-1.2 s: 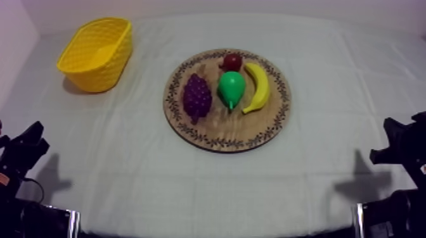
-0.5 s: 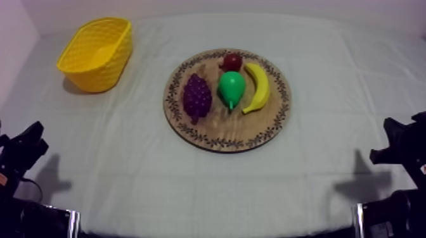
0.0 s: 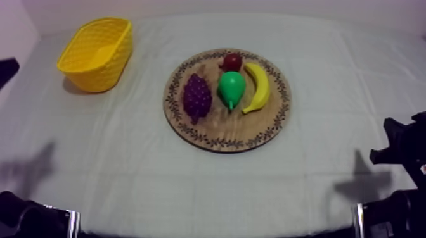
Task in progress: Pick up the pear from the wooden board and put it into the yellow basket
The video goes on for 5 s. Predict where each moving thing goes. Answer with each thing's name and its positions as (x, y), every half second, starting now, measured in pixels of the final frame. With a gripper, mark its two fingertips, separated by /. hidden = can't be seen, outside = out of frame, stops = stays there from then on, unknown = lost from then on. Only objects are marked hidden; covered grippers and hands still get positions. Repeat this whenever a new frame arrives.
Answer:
green pear: (232, 88) (232, 88) (232, 88) (232, 88) (232, 88) (232, 88) (232, 88) (231, 89) (184, 50) (126, 0) (95, 35)
robot's left gripper: (19, 70)/(19, 70) outside (170, 40)/(171, 39) (167, 65)/(212, 56) (173, 74)/(222, 68) (194, 79)/(240, 80) (204, 81)/(245, 84) (212, 89)/(241, 94) (206, 57)/(239, 62) (104, 2)/outside (79, 50)/(105, 44)

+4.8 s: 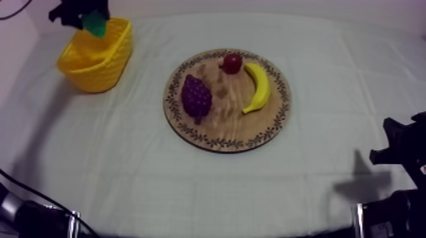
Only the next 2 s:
green pear: (94, 21) (96, 55) (110, 59) stops
robot's left gripper: (82, 33)/(110, 27) (85, 61)/(110, 55) (79, 46)/(89, 42) (42, 50)/(49, 50) (37, 126)/(38, 126)

